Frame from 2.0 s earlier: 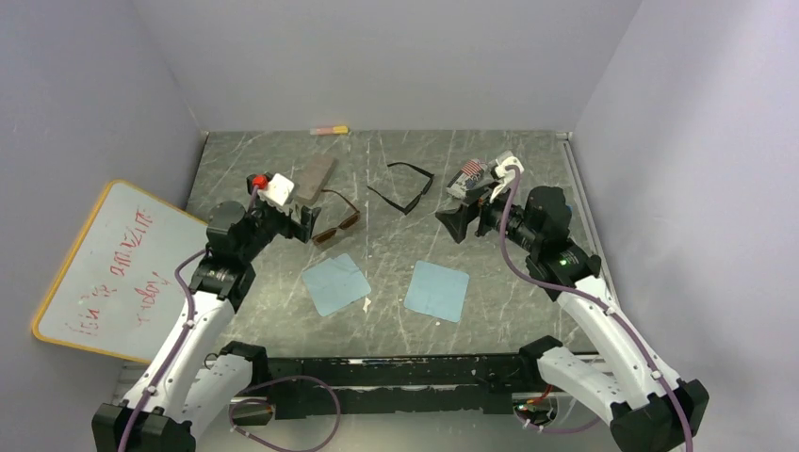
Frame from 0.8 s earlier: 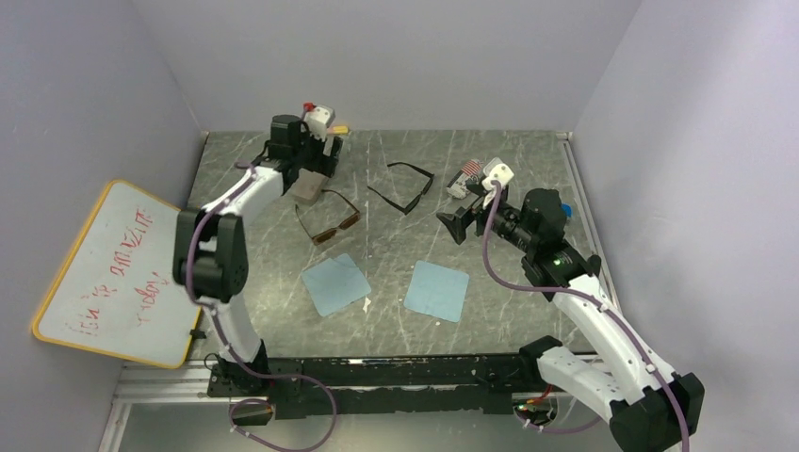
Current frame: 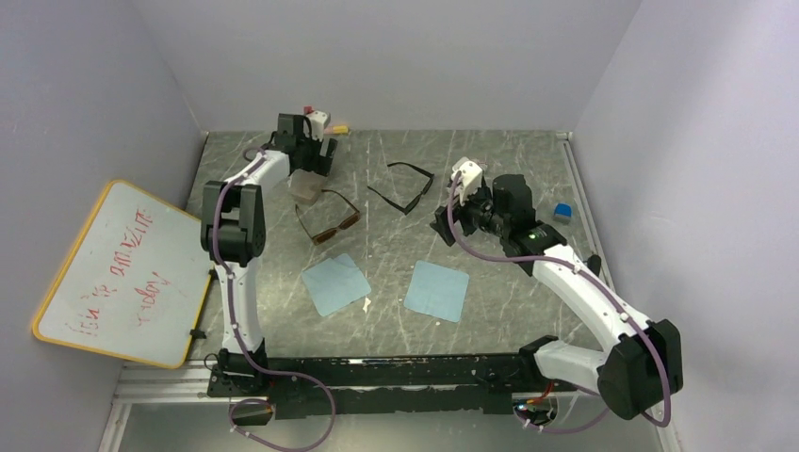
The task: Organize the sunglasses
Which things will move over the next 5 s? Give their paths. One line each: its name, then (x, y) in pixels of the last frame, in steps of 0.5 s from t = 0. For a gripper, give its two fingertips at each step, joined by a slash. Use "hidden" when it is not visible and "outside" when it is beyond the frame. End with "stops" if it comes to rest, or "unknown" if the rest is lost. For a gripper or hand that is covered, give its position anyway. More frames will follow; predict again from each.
brown glasses case with green lining: (313, 179) (313, 179) (313, 179) (317, 179) (351, 181) (369, 226) (377, 237) (378, 241) (379, 244) stops
robot's left gripper: (303, 159)/(329, 168) (302, 167)/(327, 175) (306, 173)/(324, 180) (314, 164)/(331, 172) (343, 178)/(353, 199) (362, 224)/(365, 247) (371, 232)/(372, 257) (375, 235)/(376, 259) stops
robot's right gripper: (431, 223)/(456, 198) (415, 206)/(437, 177) (404, 210)/(423, 183) (397, 197)/(415, 170) (406, 225)/(415, 190) (405, 251)/(405, 215) (398, 258)/(396, 227) (394, 263)/(390, 232) (392, 263)/(388, 234) stops

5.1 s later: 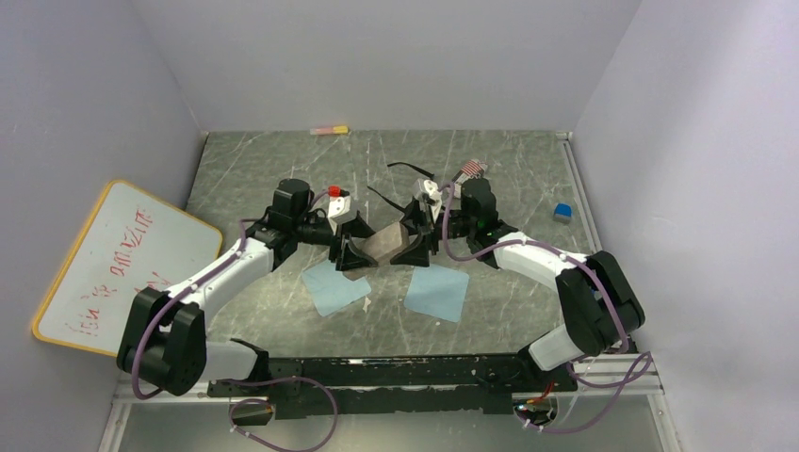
brown glasses case with green lining: (377, 250) (378, 248) (380, 251) (382, 255) (383, 260) (382, 270) (378, 250) stops
robot's left gripper: (378, 240)/(377, 263) (378, 240)/(377, 264) (379, 242)/(378, 265) (382, 242)/(375, 262) (376, 241)/(369, 253) (356, 234)/(355, 238) (337, 207)/(335, 219) (331, 200)/(340, 225) (346, 196)/(357, 231) (365, 217)/(369, 248) (372, 233)/(373, 242)
robot's right gripper: (389, 261)/(386, 238) (390, 262)/(386, 238) (391, 264)/(387, 241) (397, 269)/(392, 243) (401, 272)/(395, 245) (403, 283)/(395, 257) (398, 259)/(394, 234) stops

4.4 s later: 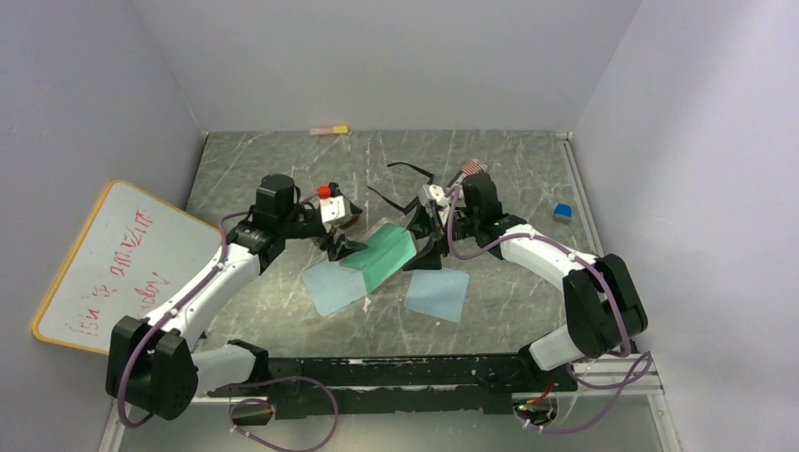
brown glasses case with green lining: (380, 256) (378, 250) (377, 244) (376, 239) (359, 227) (339, 213) (318, 194) (326, 187) (357, 173) (393, 176) (401, 191)
black sunglasses: (406, 187) (406, 187) (406, 187) (406, 187) (406, 187) (406, 187) (406, 187) (416, 185) (442, 180) (474, 174) (472, 178)
flag-patterned glasses case: (466, 179) (466, 179) (466, 179) (466, 179) (466, 179) (466, 179) (466, 179) (469, 180) (480, 183) (505, 189) (509, 190)
robot's left gripper: (363, 213)/(368, 246) (372, 232)/(373, 244) (371, 231)/(373, 236) (365, 223)/(367, 228) (346, 206)/(349, 210) (335, 193)/(338, 197) (303, 178)/(306, 182) (309, 167)/(312, 170) (346, 157)/(348, 160) (388, 156)/(390, 159) (396, 174)/(399, 178)
robot's right gripper: (402, 266)/(396, 243) (399, 261)/(394, 237) (398, 259)/(395, 235) (405, 243)/(406, 210) (394, 203)/(409, 179) (394, 188)/(416, 168) (379, 195)/(400, 175) (396, 199)/(416, 182) (426, 198)/(449, 185) (459, 196)/(486, 188) (467, 157)/(495, 148)

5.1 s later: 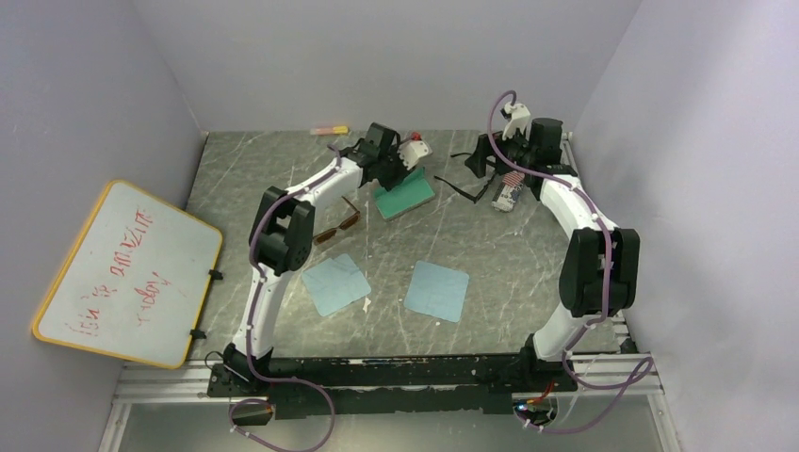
robot's left gripper: (398, 177)/(401, 182) (392, 168)/(404, 190) (395, 162)/(409, 190) (403, 194)/(413, 219) (398, 196)/(405, 216) (392, 188)/(398, 204) (384, 184)/(390, 200) (384, 176)/(396, 202) (353, 213)/(366, 245) (399, 214)/(406, 239) (413, 236)/(417, 260)
robot's right gripper: (466, 162)/(493, 153) (465, 164)/(492, 156) (466, 164)/(492, 156) (466, 163)/(493, 154) (464, 165)/(490, 156) (463, 167)/(489, 158) (463, 167)/(489, 158) (467, 181)/(492, 163) (425, 248)/(436, 215) (459, 246)/(476, 219) (468, 262)/(483, 237)

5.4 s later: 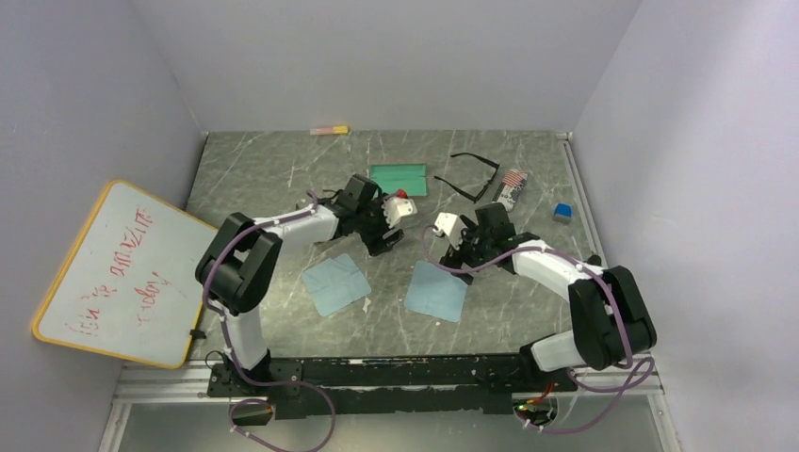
robot's left gripper: (384, 226)/(392, 249) (419, 233)/(422, 251) (419, 250)/(420, 263) (420, 256)/(421, 267) (421, 260)/(421, 268) (422, 261)/(422, 267) (423, 262)/(423, 266) (422, 263)/(422, 263) (419, 257)/(419, 257) (410, 244)/(411, 245) (416, 256)/(417, 263)
robot's right gripper: (452, 272)/(465, 244) (465, 266)/(478, 242) (470, 262)/(485, 236) (470, 261)/(485, 235) (470, 260)/(486, 233) (470, 259)/(486, 233) (470, 259)/(486, 233) (467, 270)/(479, 244) (453, 264)/(464, 240) (443, 247)/(455, 227) (454, 239)/(468, 217)

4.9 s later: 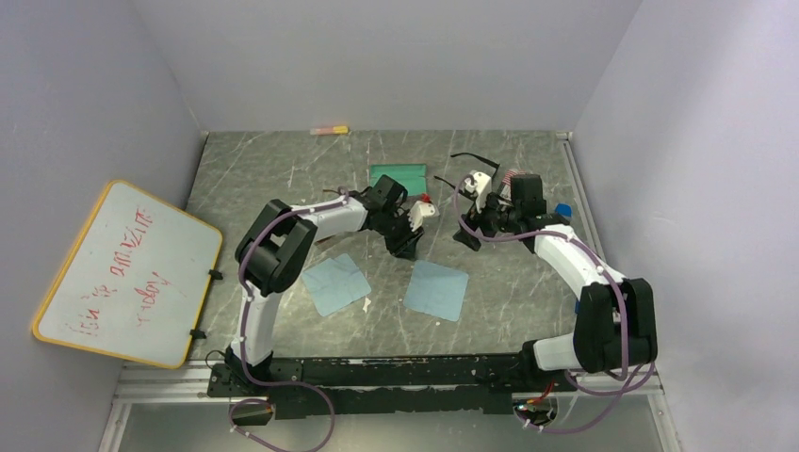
light blue cleaning cloth: (437, 291) (437, 291) (437, 291) (435, 288) (427, 277) (416, 260) stops
robot's left gripper: (414, 254)/(416, 260) (419, 259)/(420, 266) (421, 263)/(422, 268) (422, 263)/(422, 263) (407, 249)/(407, 249) (396, 235)/(396, 235) stops
robot's right gripper: (453, 237)/(467, 215) (454, 242)/(468, 220) (454, 240)/(468, 218) (454, 240)/(468, 218) (451, 239)/(464, 218) (437, 224)/(448, 210) (432, 241)/(443, 231) (434, 248)/(442, 238) (434, 250)/(441, 241) stops

